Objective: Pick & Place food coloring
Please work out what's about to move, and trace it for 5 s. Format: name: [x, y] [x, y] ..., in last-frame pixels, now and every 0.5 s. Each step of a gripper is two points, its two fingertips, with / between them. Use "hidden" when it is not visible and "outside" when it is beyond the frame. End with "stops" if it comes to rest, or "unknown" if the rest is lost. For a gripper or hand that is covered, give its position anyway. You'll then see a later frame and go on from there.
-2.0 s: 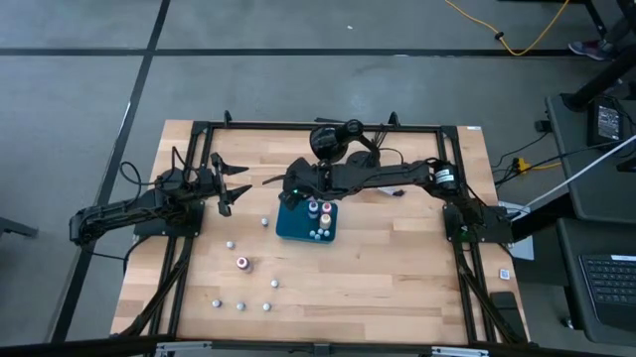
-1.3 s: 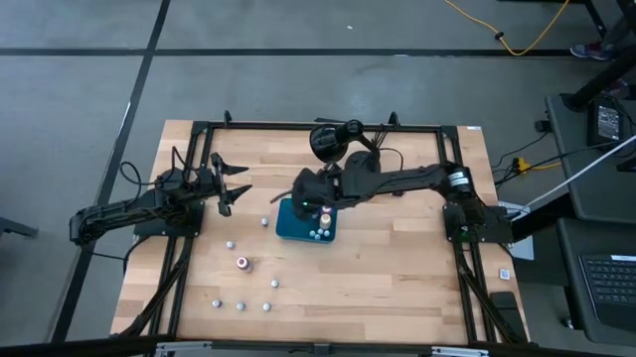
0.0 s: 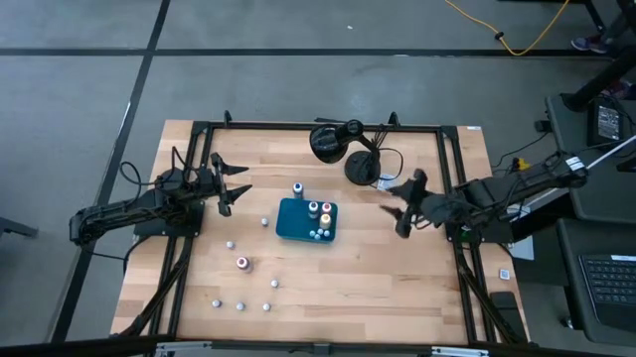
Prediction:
robot's left gripper: [249, 169]/[252, 185] [249, 169]/[252, 185] [249, 169]/[252, 185] [249, 169]/[252, 185] [249, 169]/[252, 185] [249, 169]/[252, 185] [249, 169]/[252, 185] [249, 168]/[252, 184] [247, 155]/[254, 170] [252, 172]/[258, 185] [257, 185]/[263, 199]
robot's right gripper: [379, 208]/[385, 192] [388, 193]/[395, 179] [396, 173]/[406, 162] [408, 160]/[419, 152] [412, 158]/[424, 151] stops

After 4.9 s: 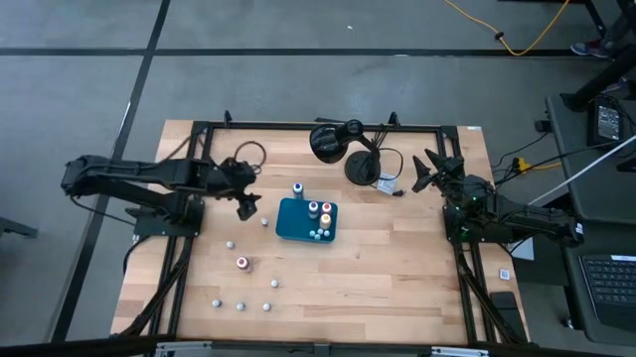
robot's left gripper: [256, 183]/[262, 197] [256, 197]/[262, 210] [257, 208]/[265, 221] [259, 213]/[268, 225] [263, 217]/[271, 228] [265, 219]/[268, 224] [266, 219]/[268, 222] [278, 212]/[280, 215] [296, 215]/[297, 219] [305, 222]/[306, 225] [308, 229]/[308, 232]

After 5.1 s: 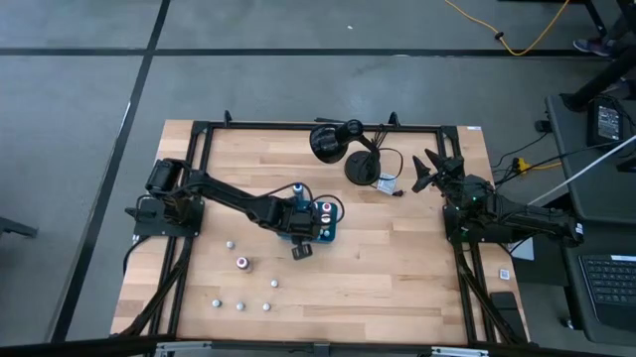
robot's left gripper: [308, 230]/[309, 233] [308, 228]/[309, 235] [305, 223]/[308, 233] [286, 224]/[290, 240] [266, 267]/[269, 283] [271, 274]/[273, 290] [272, 271]/[279, 285] [273, 281]/[279, 295] [276, 277]/[281, 290] [277, 282]/[279, 286] [284, 273]/[285, 277]

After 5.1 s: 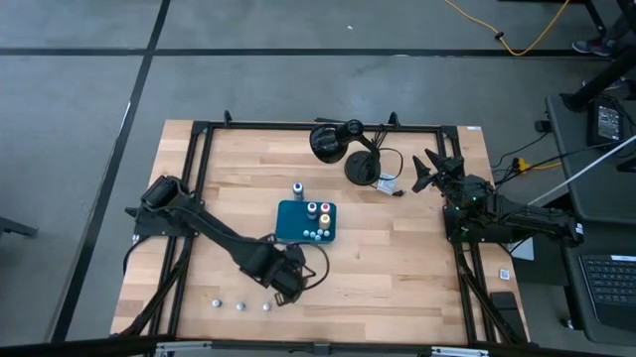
robot's left gripper: [286, 268]/[287, 272] [293, 237]/[294, 240] [297, 218]/[299, 222] [302, 219]/[304, 223] [303, 224]/[304, 227] [303, 227]/[304, 231] [302, 229]/[304, 233] [302, 226]/[304, 234] [302, 225]/[305, 233] [289, 214]/[294, 225] [254, 213]/[258, 227]

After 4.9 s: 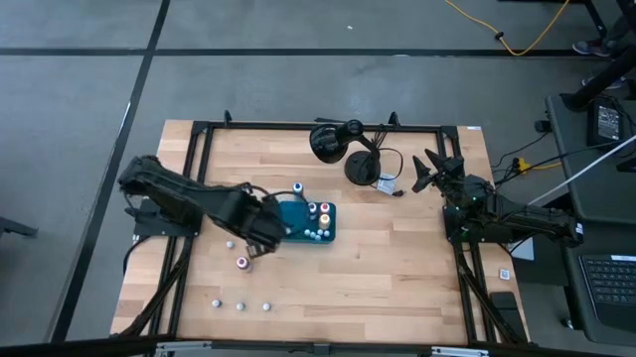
robot's left gripper: [257, 212]/[262, 227] [229, 224]/[228, 239] [218, 217]/[221, 230] [222, 221]/[229, 231] [227, 230]/[234, 239] [230, 237]/[236, 246] [229, 239]/[235, 248] [228, 238]/[235, 248] [230, 241]/[234, 248] [234, 245]/[236, 248] [241, 236]/[242, 239]

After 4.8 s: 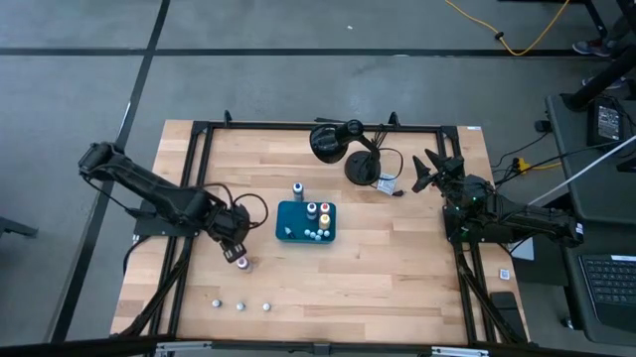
robot's left gripper: [236, 241]/[238, 243] [249, 231]/[250, 234] [278, 232]/[279, 236] [291, 223]/[291, 226] [300, 226]/[301, 229] [305, 233]/[305, 237] [304, 229]/[305, 237] [302, 219]/[303, 232] [267, 205]/[272, 219] [238, 219]/[246, 232] [214, 247]/[223, 259]

